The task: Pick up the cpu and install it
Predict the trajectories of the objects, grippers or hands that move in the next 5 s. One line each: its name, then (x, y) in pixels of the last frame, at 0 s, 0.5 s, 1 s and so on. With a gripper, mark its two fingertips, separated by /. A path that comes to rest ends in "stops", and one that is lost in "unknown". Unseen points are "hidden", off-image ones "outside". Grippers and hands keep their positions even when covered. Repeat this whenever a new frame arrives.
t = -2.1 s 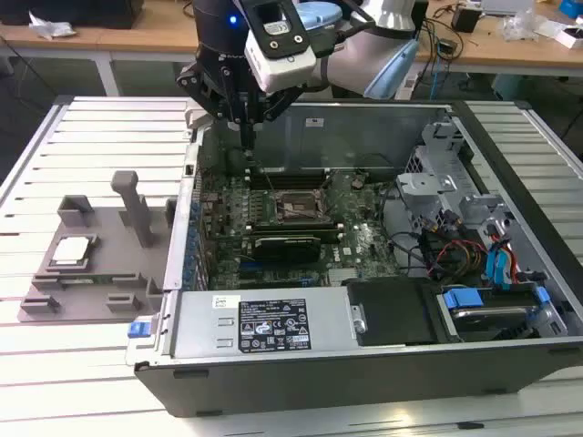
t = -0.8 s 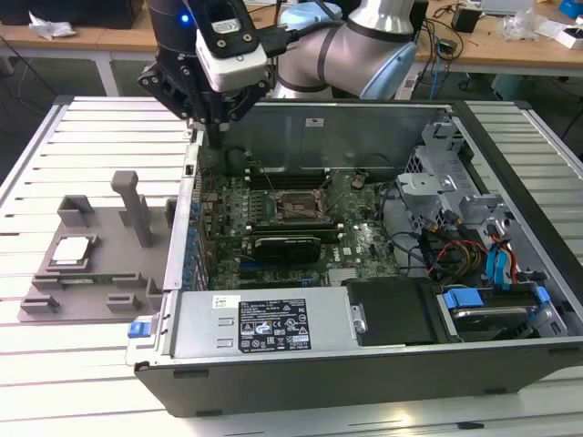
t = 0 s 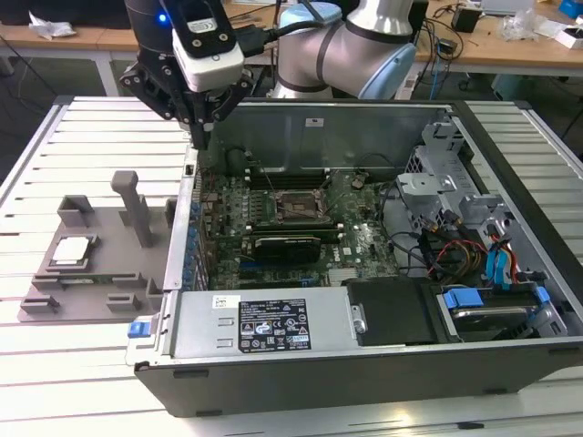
gripper: (207, 151)/(207, 151) (196, 152)/(196, 152) (186, 152)/(185, 152) (175, 152)/(174, 152) (165, 152)/(164, 152) (154, 152)/(154, 152) (142, 152)/(142, 152) (133, 152)/(133, 152) (124, 152)/(124, 152) (115, 153)/(115, 153) (104, 153)/(103, 153)

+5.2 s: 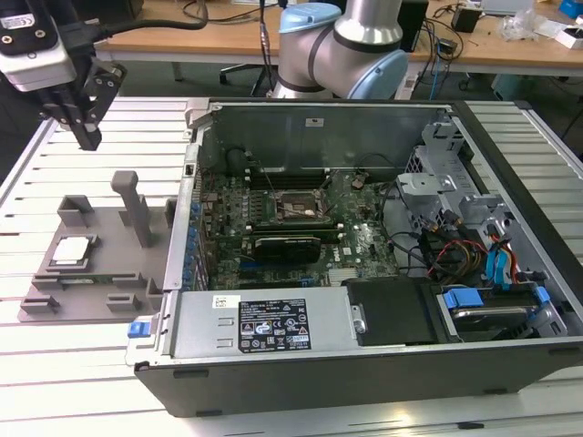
gripper: (100, 153)/(99, 153) (91, 153)/(90, 153) (83, 153)/(82, 153) (75, 153)/(74, 153) (67, 153)/(66, 153) (58, 153)/(57, 153) (46, 154)/(45, 154) (36, 154)/(35, 154) (26, 154)/(25, 154) (12, 154)/(12, 154) (9, 154)/(9, 154)

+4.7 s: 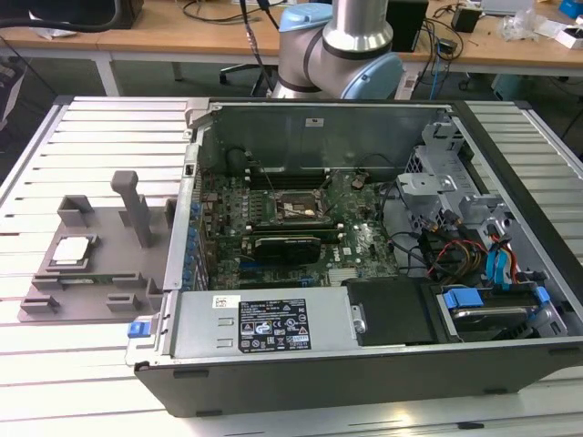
gripper: (10, 154)/(9, 154) (9, 154)/(8, 154) (9, 154)/(8, 154) (11, 155)/(6, 154) (21, 155)/outside (29, 154)/outside (29, 158)/outside (29, 157)/outside (29, 158)/outside stops

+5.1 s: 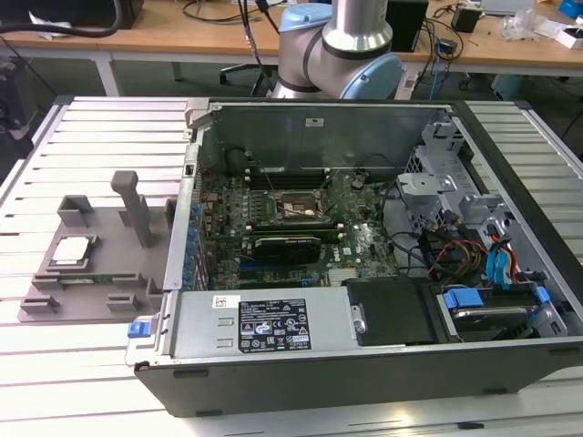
gripper: (31, 161)/outside (32, 163)/outside (33, 165)/outside (34, 166)/outside (35, 168)/outside (36, 170)/outside (38, 172)/outside (39, 174)/outside (40, 176)/outside stops

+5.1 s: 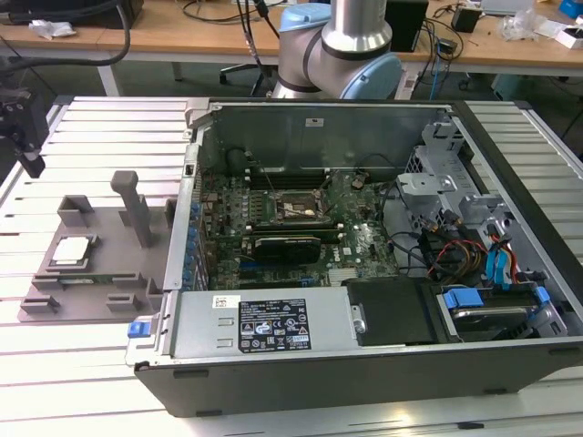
gripper: (42, 180)/outside (43, 181)/outside (45, 183)/outside (45, 185)/(0, 185) (46, 186)/(1, 187) (47, 187)/(2, 188) (48, 189)/(3, 189) (49, 190)/(4, 191) (50, 192)/(6, 193) stops

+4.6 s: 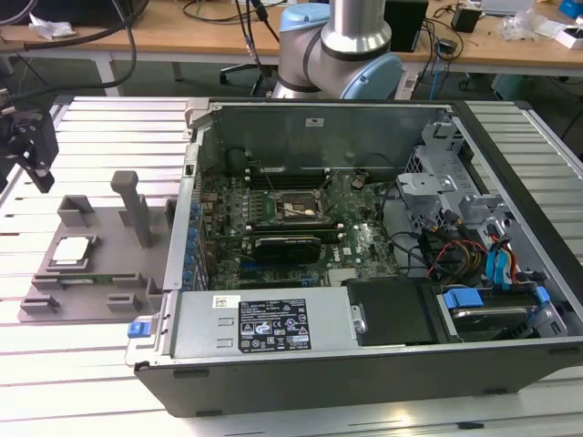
gripper: (51, 194)/(7, 195) (52, 196)/(8, 197) (53, 197)/(9, 198) (54, 199)/(11, 200) (55, 200)/(12, 201) (56, 201)/(13, 202) (56, 203)/(14, 203) (57, 204)/(15, 205) (58, 205)/(16, 206) stops

